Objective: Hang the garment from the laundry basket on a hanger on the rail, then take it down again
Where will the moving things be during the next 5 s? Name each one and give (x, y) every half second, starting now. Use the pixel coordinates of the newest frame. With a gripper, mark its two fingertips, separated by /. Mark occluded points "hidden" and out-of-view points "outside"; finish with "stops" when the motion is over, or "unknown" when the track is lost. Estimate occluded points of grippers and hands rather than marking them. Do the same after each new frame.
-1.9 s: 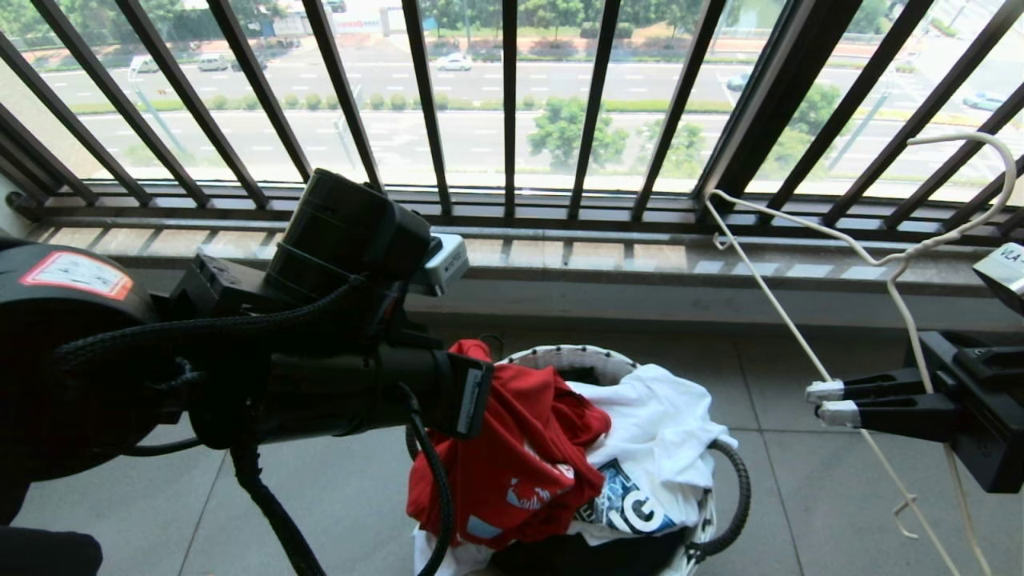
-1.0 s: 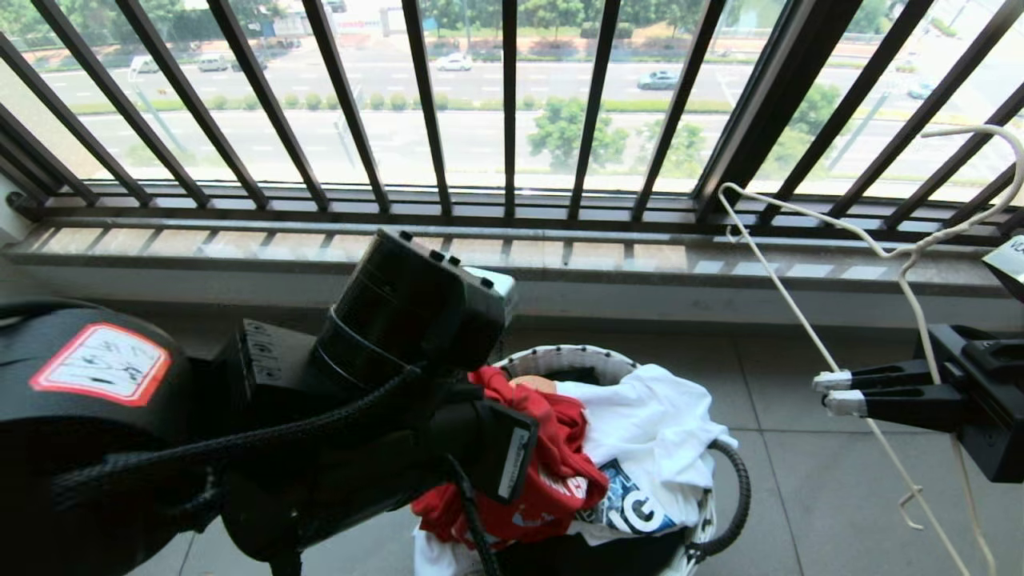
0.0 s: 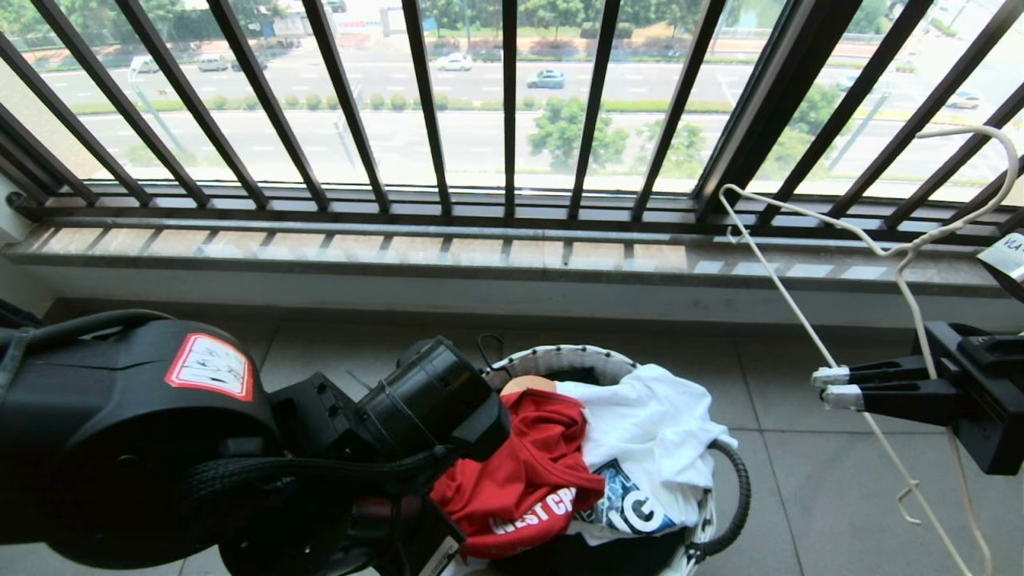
red printed T-shirt: (506, 480) (508, 485) (506, 488) (504, 488) (503, 488) (500, 488) (498, 463) (505, 441) (517, 424) (519, 429) (517, 441)
white wire hanger: (894, 334) (894, 334) (895, 334) (897, 333) (898, 333) (898, 333) (903, 329) (908, 325) stops
robot's left gripper: (426, 512)/(429, 515) (421, 532)/(442, 560) (401, 483)/(457, 549) (465, 451)/(539, 505) (477, 457)/(548, 501) (500, 481)/(520, 494) (505, 435)/(508, 437) (531, 324)/(535, 325) (510, 370)/(513, 371) (515, 495)/(519, 498) (482, 482)/(534, 517)
robot's right gripper: (829, 394)/(823, 384) (830, 393)/(824, 383) (828, 392)/(822, 382) (830, 391)/(824, 381) (831, 390)/(825, 380) (831, 390)/(825, 380) (834, 387)/(829, 377) (844, 380)/(839, 370) stops

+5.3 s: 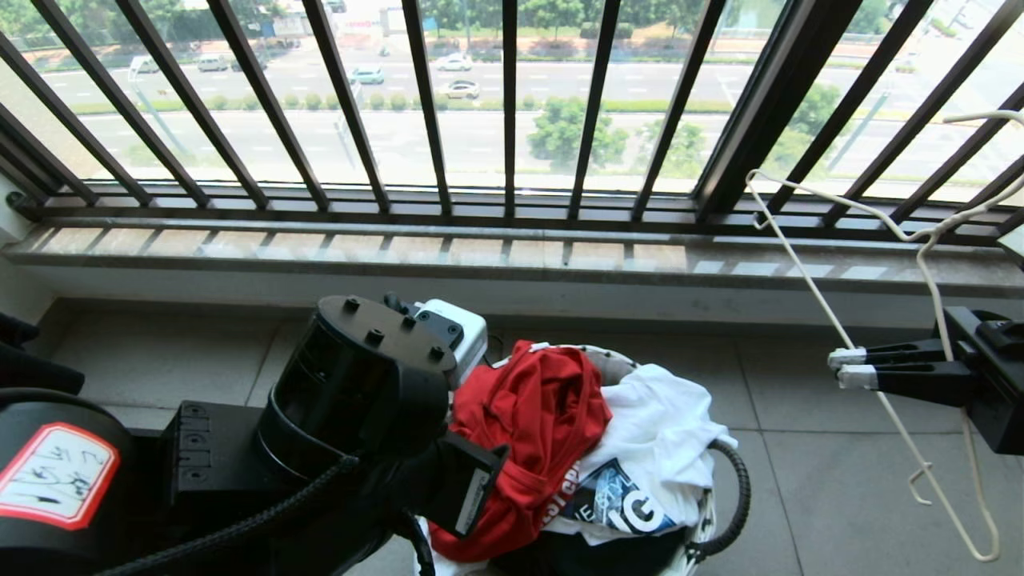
robot's left gripper: (442, 413)/(516, 454) (471, 401)/(474, 402) (454, 404)/(494, 417) (446, 403)/(509, 418) (446, 398)/(518, 412) (457, 401)/(534, 412) (458, 404)/(536, 416) (475, 406)/(517, 412) (494, 409)/(497, 409) (475, 388)/(478, 388) (449, 421)/(452, 422)

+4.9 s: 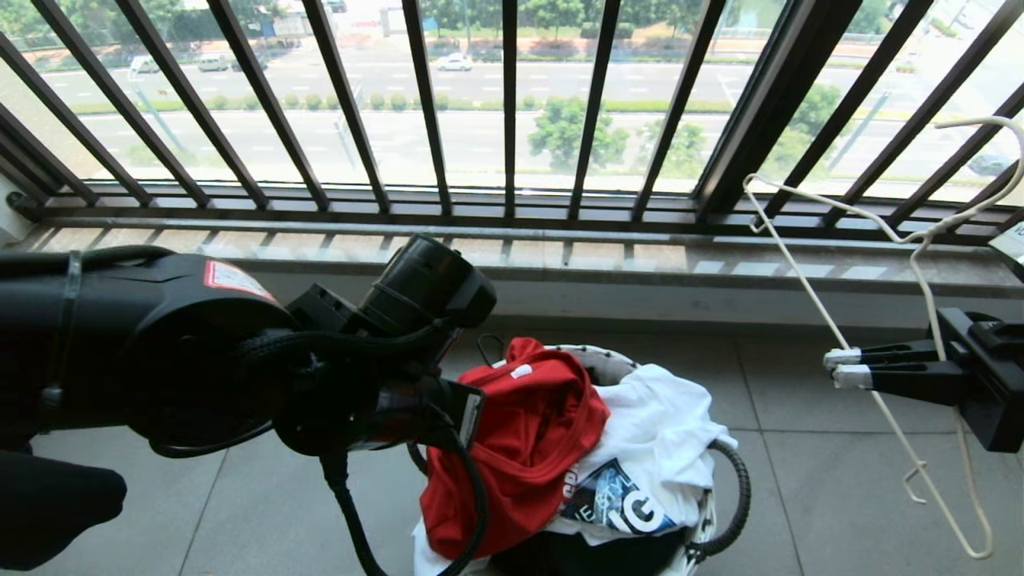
red printed T-shirt: (510, 446) (512, 448) (512, 448) (512, 448) (512, 448) (512, 448) (512, 448) (510, 443) (507, 433) (504, 427) (501, 426)
robot's left gripper: (449, 408)/(452, 409) (470, 480)/(473, 482) (456, 486)/(494, 508) (467, 460)/(535, 490) (447, 449)/(523, 483) (462, 458)/(506, 478) (482, 464)/(485, 466) (476, 404)/(480, 405) (481, 332)/(485, 333) stops
robot's right gripper: (839, 373)/(834, 364) (841, 372)/(836, 363) (841, 372)/(836, 363) (841, 372)/(837, 363) (841, 372)/(837, 362) (841, 372)/(837, 362) (842, 371)/(837, 362) (843, 370)/(838, 361) (840, 358)/(834, 352) (840, 339)/(834, 334) (842, 338)/(836, 333)

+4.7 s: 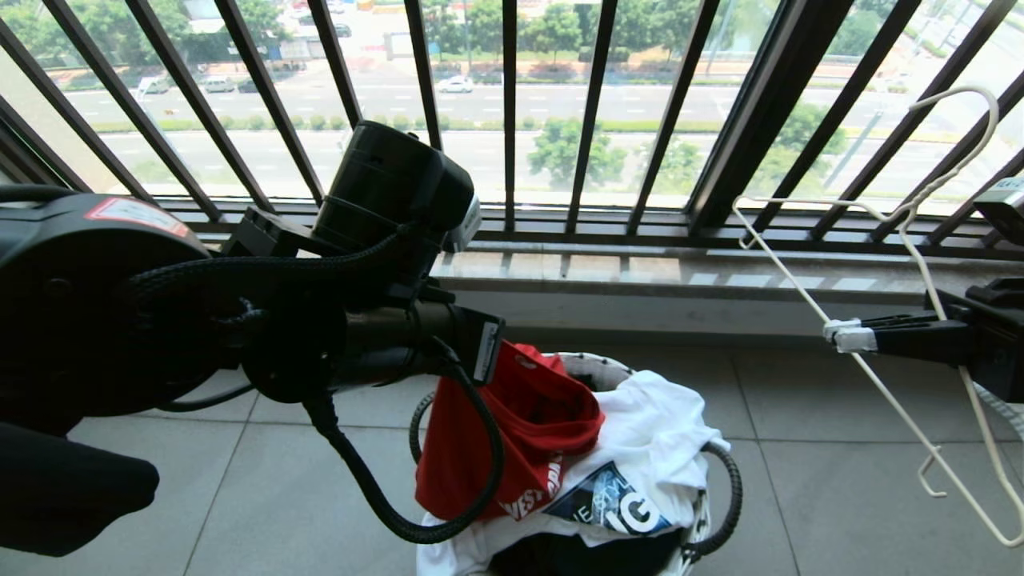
red printed T-shirt: (502, 427) (499, 426) (493, 431) (489, 436) (489, 442) stops
white wire hanger: (902, 309) (904, 307) (905, 307) (906, 307) (905, 307) (902, 312) (890, 337) (844, 378) (776, 430) (744, 452) (736, 454)
robot's left gripper: (475, 330)/(479, 332) (479, 333)/(483, 334) (480, 332)/(484, 334) (487, 326)/(491, 327) (488, 329)/(492, 330) (487, 332)/(490, 333) (473, 319)/(477, 320) (441, 287)/(444, 287) (459, 291)/(462, 291) (477, 299)/(480, 299) (477, 302)/(480, 301)
robot's right gripper: (841, 338)/(835, 333) (842, 337)/(835, 332) (842, 337)/(836, 332) (841, 337)/(835, 332) (841, 337)/(835, 332) (841, 337)/(835, 332) (836, 363)/(830, 356) (773, 452)/(766, 442) (757, 558)/(746, 542) outside outside

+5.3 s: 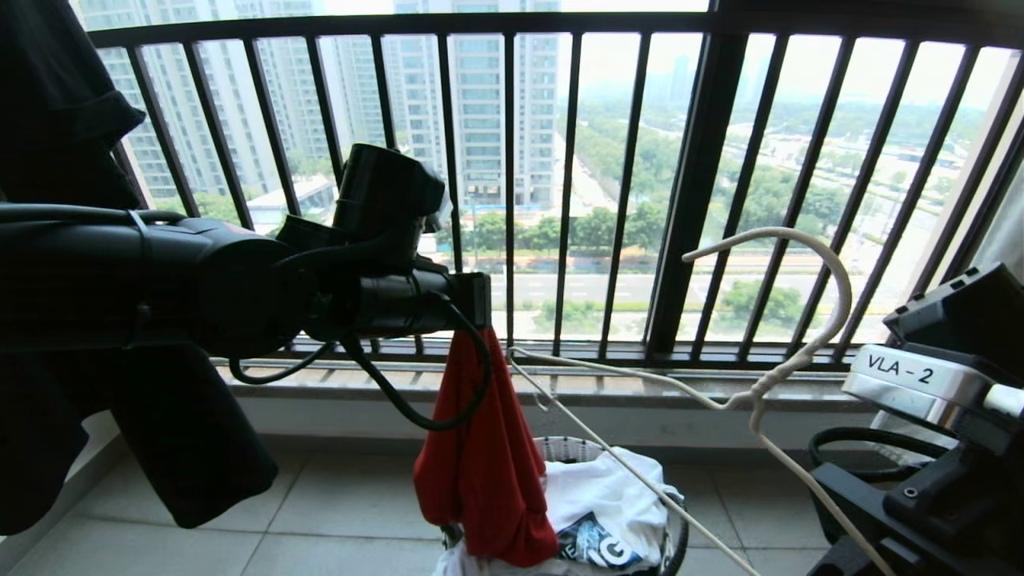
red printed T-shirt: (485, 445) (490, 448) (494, 451) (495, 454) (496, 457) (496, 460) (497, 463) (498, 464) (511, 460) (524, 456) (562, 442)
white wire hanger: (731, 454) (722, 454) (712, 454) (711, 452) (709, 449) (707, 453) (705, 461) (722, 450) (735, 430) (748, 409) (752, 386)
robot's left gripper: (476, 301)/(480, 301) (495, 306)/(499, 306) (506, 314)/(510, 314) (501, 312)/(505, 312) (509, 319)/(512, 320) (513, 324)/(516, 324) (522, 326)/(525, 326) (536, 332)/(539, 332) (540, 329)/(544, 330) (585, 297)/(590, 298) (642, 263)/(647, 264)
robot's right gripper: outside outside outside outside outside outside outside outside outside outside/(772, 572) (781, 557)/(765, 534)

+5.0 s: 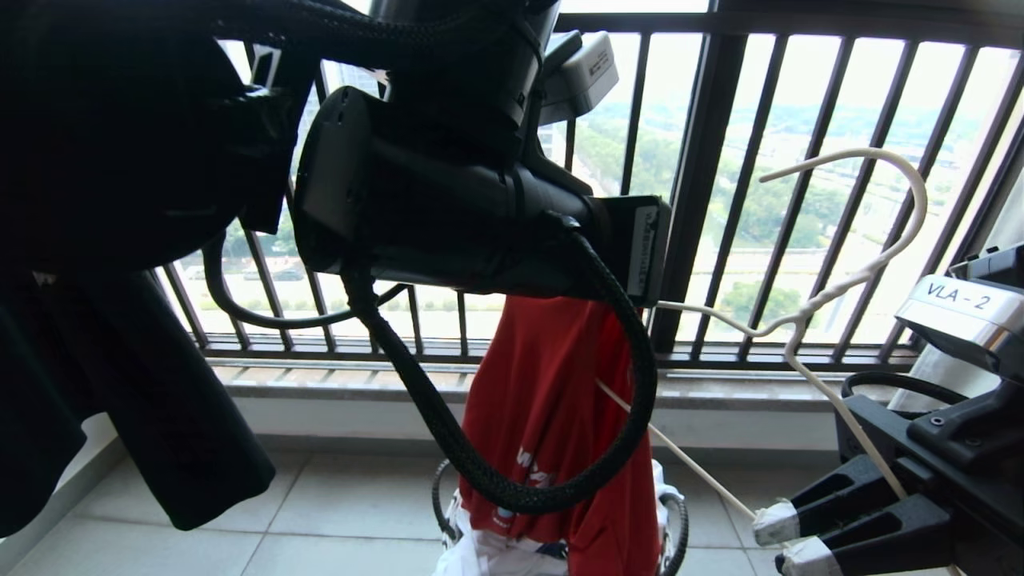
red printed T-shirt: (562, 442) (571, 436) (565, 415) (526, 383) (547, 398) (576, 413) (604, 423) (625, 431) (645, 438) (655, 439) (656, 442)
white wire hanger: (752, 386) (735, 381) (728, 381) (729, 381) (730, 381) (730, 373) (730, 364) (730, 358) stops
robot's left gripper: (642, 263)/(647, 264) (653, 264)/(660, 264) (604, 194)/(609, 194) (550, 161)/(555, 161) (603, 177)/(609, 177) (665, 186)/(671, 185) (723, 196)/(731, 195) (796, 234)/(804, 234) (839, 232)/(849, 232) (837, 218)/(847, 218) (835, 223)/(844, 224)
robot's right gripper: (781, 557)/(765, 534) (759, 532)/(745, 514) (754, 537)/(740, 518) (757, 538)/(743, 520) (756, 538)/(743, 519) (754, 530)/(741, 512) (753, 505)/(741, 488) (749, 499)/(738, 483) (749, 489)/(738, 474) stops

